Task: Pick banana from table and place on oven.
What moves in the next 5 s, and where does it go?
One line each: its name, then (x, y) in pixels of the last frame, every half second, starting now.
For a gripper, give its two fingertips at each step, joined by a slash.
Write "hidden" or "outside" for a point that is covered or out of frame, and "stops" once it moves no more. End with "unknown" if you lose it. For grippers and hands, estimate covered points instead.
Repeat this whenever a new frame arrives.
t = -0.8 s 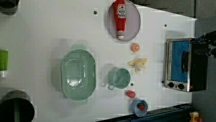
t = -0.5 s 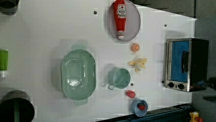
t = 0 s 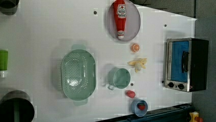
plush peeled banana: (138, 64) (138, 64) (138, 64) (138, 64) (138, 64) (141, 62) (171, 60) (200, 61) (206, 65) (213, 66) (209, 62)
black robot gripper: outside (177, 62)/(184, 75) (152, 61)/(160, 72) (137, 61)/(145, 71) (133, 64)/(139, 69) (137, 62)/(143, 65) (166, 61)/(172, 64) (196, 61)/(202, 64) (201, 65)/(207, 68) (210, 65)/(215, 68) (204, 62)/(209, 65)

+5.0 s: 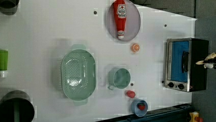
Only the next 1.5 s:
plush peeled banana: (208, 61) (201, 61) stops
black robot gripper: (203, 62)/(209, 64) (201, 59)/(208, 69) outside outside

